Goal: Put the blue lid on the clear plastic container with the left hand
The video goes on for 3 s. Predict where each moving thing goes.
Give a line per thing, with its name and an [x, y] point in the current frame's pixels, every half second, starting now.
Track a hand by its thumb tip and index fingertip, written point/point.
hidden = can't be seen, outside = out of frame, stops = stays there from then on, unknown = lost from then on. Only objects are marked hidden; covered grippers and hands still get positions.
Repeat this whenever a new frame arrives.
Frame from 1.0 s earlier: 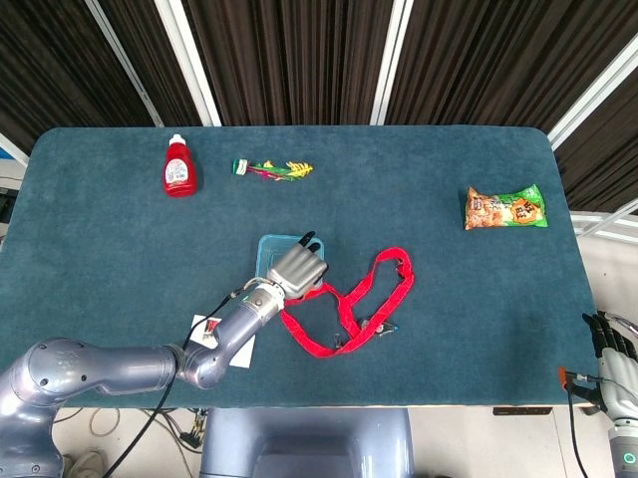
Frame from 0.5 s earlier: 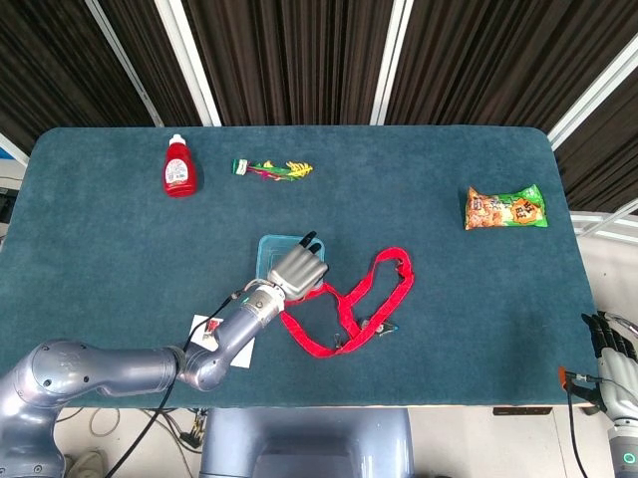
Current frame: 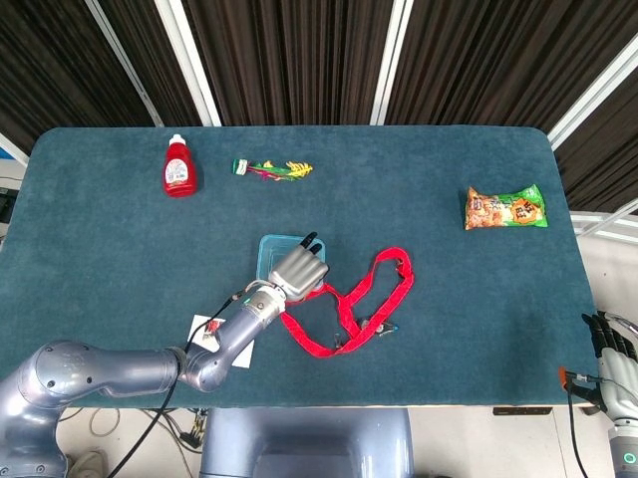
left robot hand: [319, 281]/[328, 267] [320, 282]/[328, 268] [321, 282]/[329, 269] [317, 277]/[326, 263] [307, 267]/[320, 245] [223, 260]/[233, 216] [129, 304]/[128, 249]

